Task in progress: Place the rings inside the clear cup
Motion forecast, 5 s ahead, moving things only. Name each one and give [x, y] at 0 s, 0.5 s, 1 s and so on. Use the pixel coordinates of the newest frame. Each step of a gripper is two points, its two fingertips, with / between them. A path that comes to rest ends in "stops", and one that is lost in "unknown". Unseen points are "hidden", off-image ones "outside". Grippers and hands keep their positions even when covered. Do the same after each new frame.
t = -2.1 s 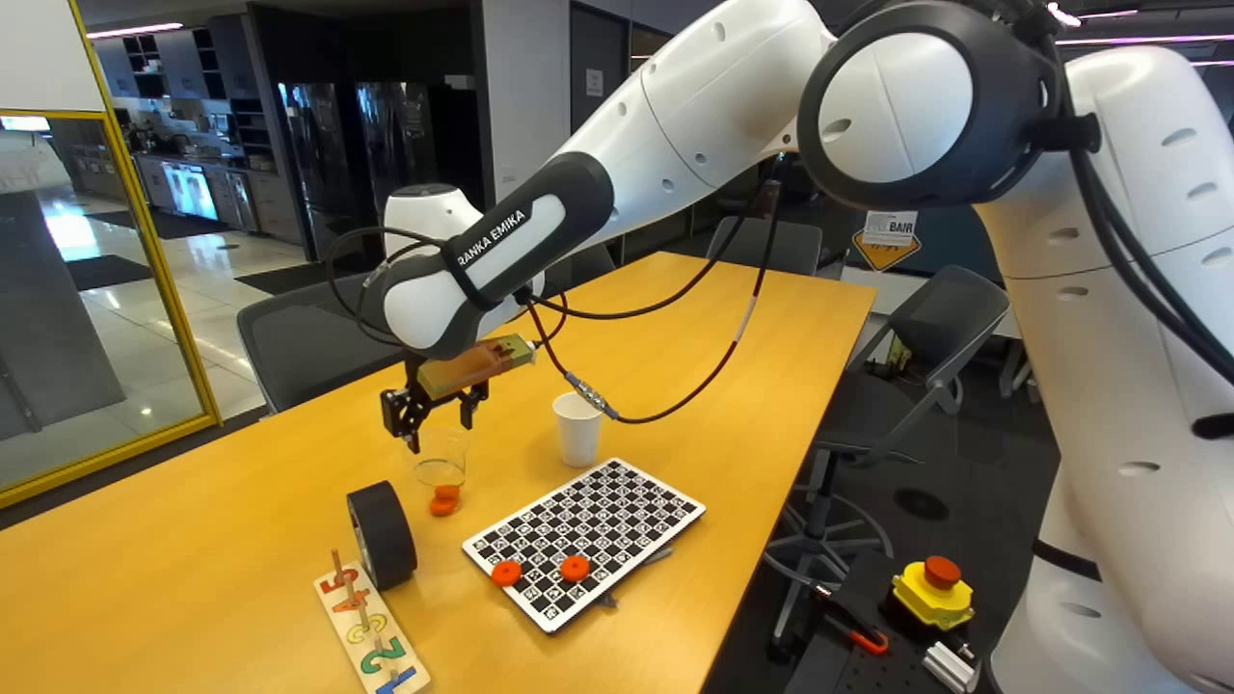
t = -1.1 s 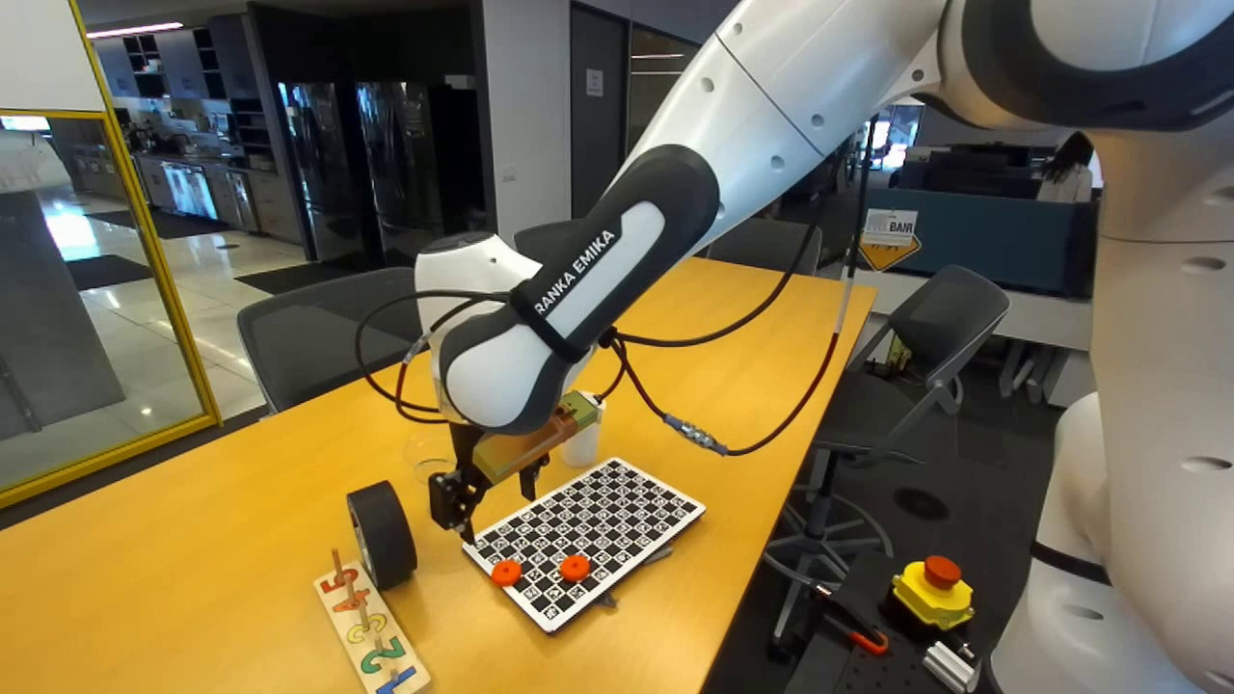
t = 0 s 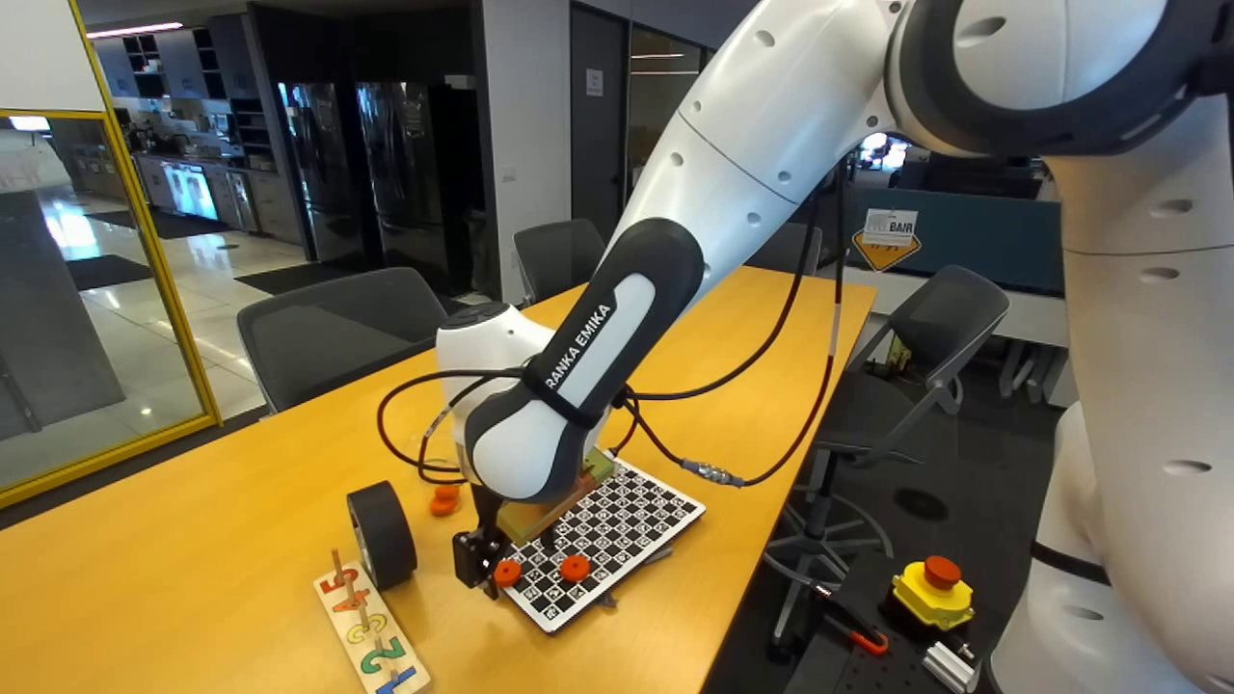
orange ring: [505, 573] [505, 573] [505, 573] [504, 572] [483, 537] [457, 486] [445, 448] [440, 486] stops
gripper: [546, 548]/[494, 592] [536, 549]/[484, 593] [527, 557]/[486, 592] [516, 566]/[493, 586] [497, 540]/[473, 559] [463, 464]/[438, 479] [457, 439]/[434, 453] [450, 438]/[422, 455] [464, 432]/[413, 463] [503, 472]/[450, 511] [571, 521]/[518, 564]

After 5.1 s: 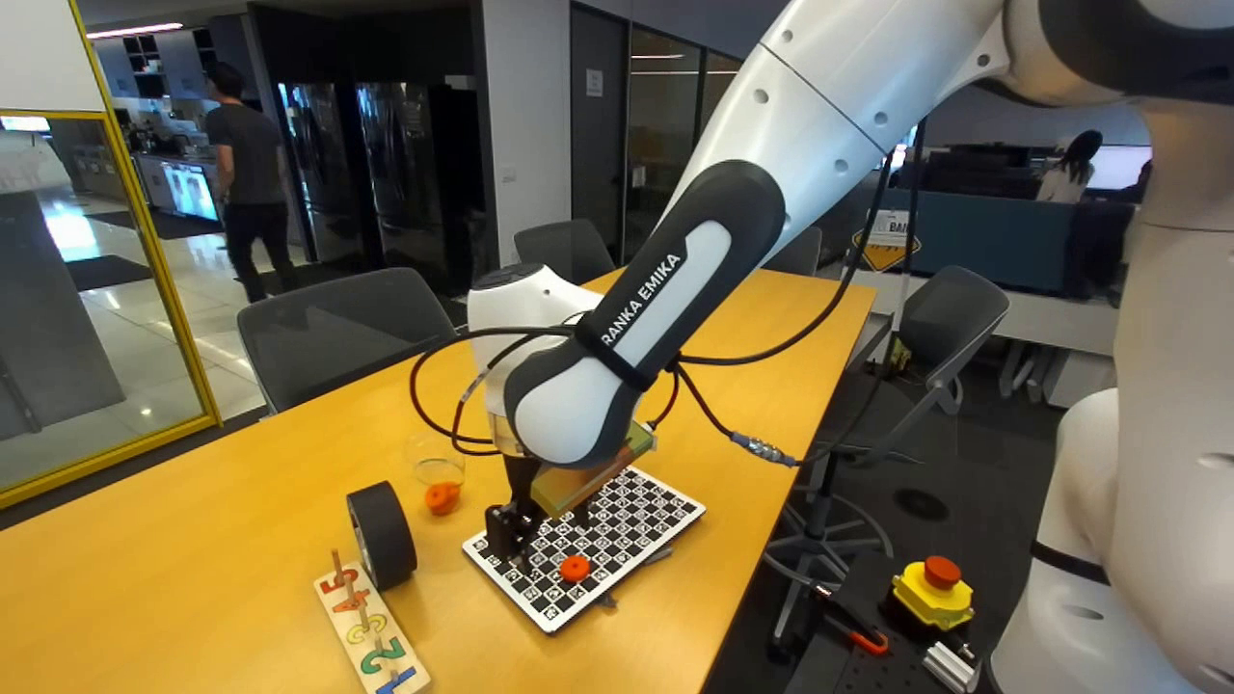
orange ring: [575, 567] [575, 567] [575, 567] [575, 567] [575, 567] [575, 567] [572, 566] [543, 531] [497, 475] [470, 460] [458, 472]
gripper: [578, 525]/[526, 568] [611, 540]/[559, 579] [609, 547]/[555, 583] [603, 554]/[549, 589] [601, 552]/[547, 586] [595, 552]/[546, 582] [583, 560]/[559, 575] [558, 530]/[534, 544] [505, 460]/[481, 473] [469, 440]/[445, 452] [452, 435]/[429, 447]

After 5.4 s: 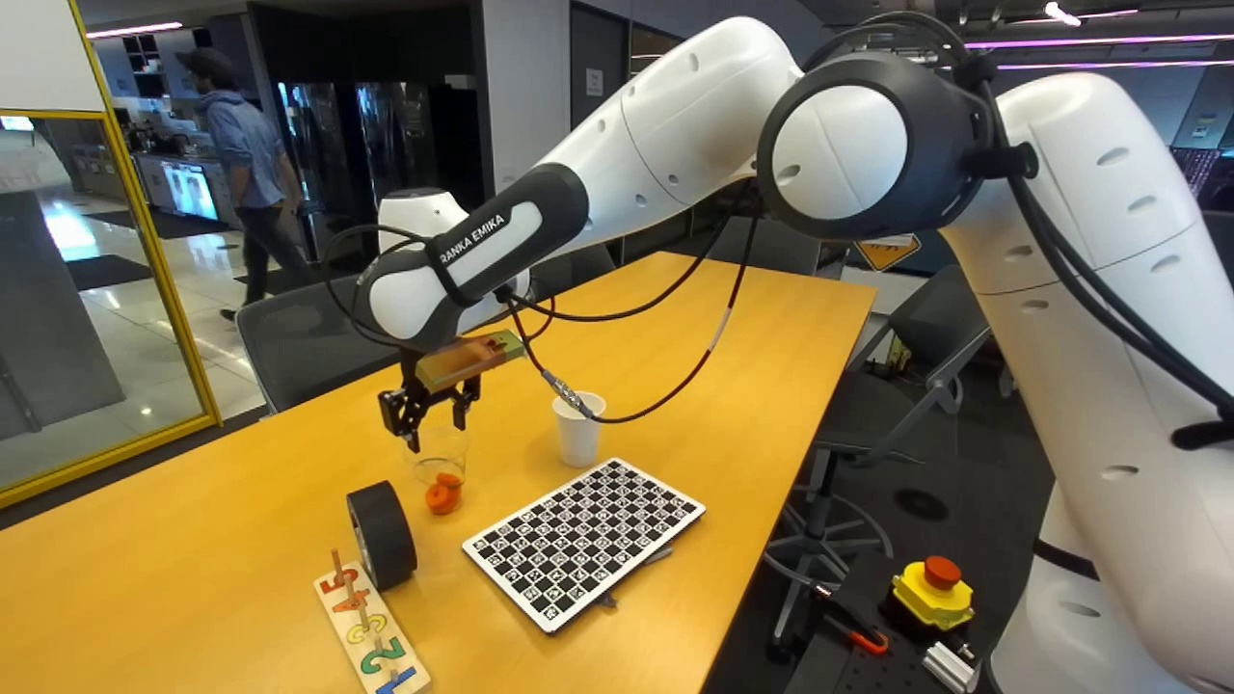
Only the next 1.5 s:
gripper: [459, 427]/[418, 448] [469, 403]/[420, 434] [529, 409]/[488, 449] [614, 399]/[581, 438]

